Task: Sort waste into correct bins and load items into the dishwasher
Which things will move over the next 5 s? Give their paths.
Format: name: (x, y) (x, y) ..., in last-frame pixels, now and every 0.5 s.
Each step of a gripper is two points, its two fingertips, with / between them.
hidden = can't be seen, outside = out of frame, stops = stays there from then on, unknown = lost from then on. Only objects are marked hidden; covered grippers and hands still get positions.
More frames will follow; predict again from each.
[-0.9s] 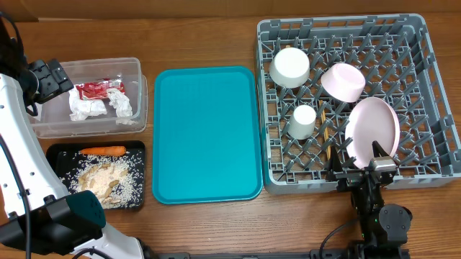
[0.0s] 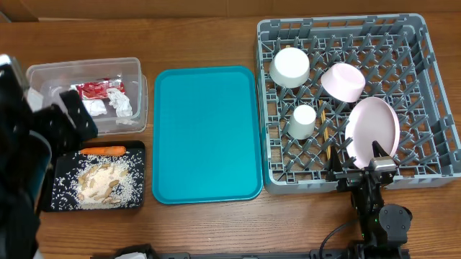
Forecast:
robot's left gripper: (16, 118)/(77, 96) (56, 170)/(109, 152) (98, 145)/(139, 135) (123, 147)/(159, 143) (132, 157)/(166, 155) (136, 153)/(172, 155) (130, 150)/(169, 154) (126, 152)/(165, 153) stops

